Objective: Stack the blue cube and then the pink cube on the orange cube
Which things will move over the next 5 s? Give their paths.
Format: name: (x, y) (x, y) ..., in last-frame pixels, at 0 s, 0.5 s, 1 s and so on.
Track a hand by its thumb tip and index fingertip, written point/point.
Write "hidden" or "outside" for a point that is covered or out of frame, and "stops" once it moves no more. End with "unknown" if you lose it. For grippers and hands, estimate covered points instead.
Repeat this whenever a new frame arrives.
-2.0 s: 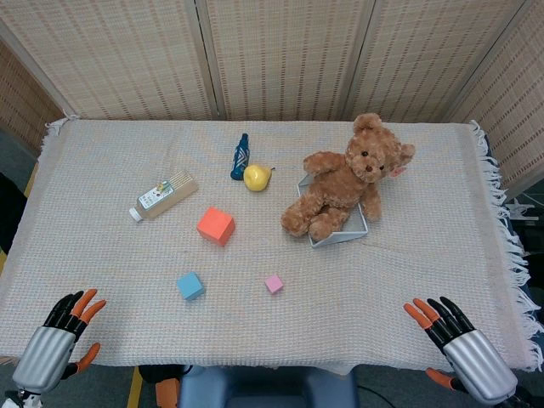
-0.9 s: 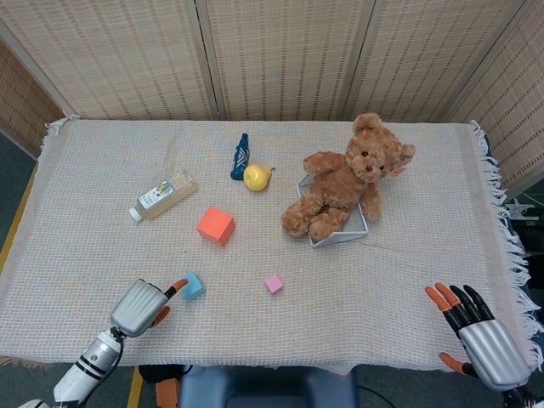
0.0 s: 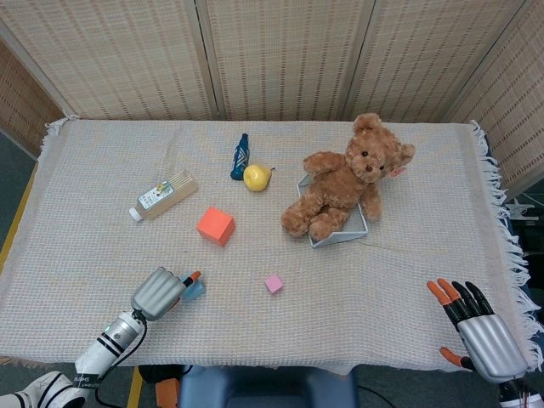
blue cube: (192, 286) (201, 291) (193, 266) (202, 236) (218, 223) stops
left hand: (178, 299)/(199, 273) (190, 300)/(207, 278) (182, 276)/(196, 251) (193, 247)/(206, 220) (211, 233)/(224, 206) (210, 231)/(223, 204) (207, 232)/(219, 205) (208, 231)/(221, 203) (209, 233)/(223, 204) (214, 235)/(228, 205) (218, 235)/(233, 204)
right hand: (441, 349)/(428, 282) (442, 349)/(430, 281) (444, 343)/(434, 277) (448, 336)/(440, 270) (456, 331)/(451, 264) (457, 331)/(455, 263) (456, 331)/(453, 264) (457, 331)/(454, 264) stops

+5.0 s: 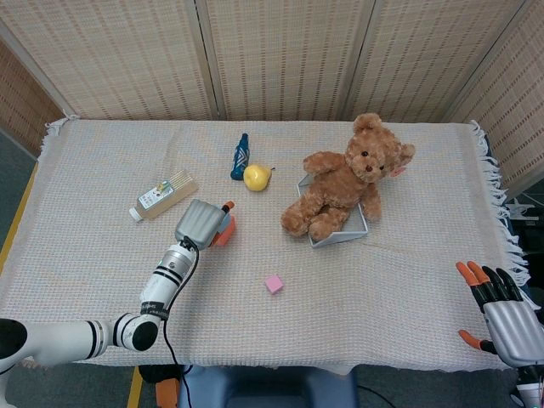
pink cube: (274, 284) (274, 284) (274, 284) (274, 284) (274, 284) (274, 285) (272, 291) (264, 288) (218, 251) (209, 228) (216, 219)
left hand: (218, 235)/(233, 204) (219, 241)/(234, 212) (216, 302)/(237, 275) (236, 307)/(258, 283) (254, 302)/(275, 279) (263, 297)/(284, 273) (263, 298)/(281, 277) (257, 294)/(272, 272) (210, 259)/(220, 233) (201, 235)/(212, 208) (207, 227)/(221, 200)
right hand: (460, 331)/(458, 263) (458, 333)/(456, 265) (453, 337)/(447, 270) (455, 340)/(450, 271) (460, 339)/(455, 270) (461, 338)/(458, 269) (462, 338)/(458, 269) (460, 338)/(457, 269) (458, 337)/(454, 268) (456, 334)/(452, 266) (460, 331)/(457, 263)

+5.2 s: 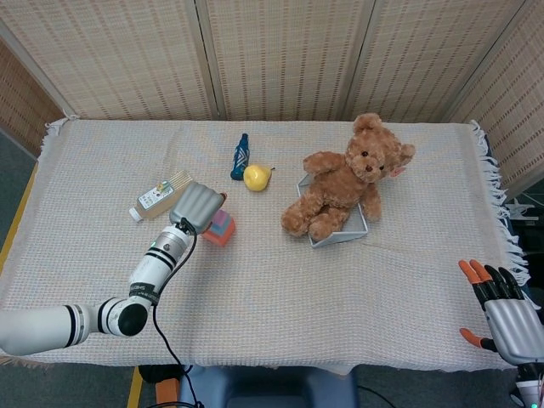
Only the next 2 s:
left hand: (210, 224)/(225, 197) (208, 224)/(223, 196) (206, 224)/(221, 195) (205, 226)/(221, 195) (190, 242)/(206, 212)

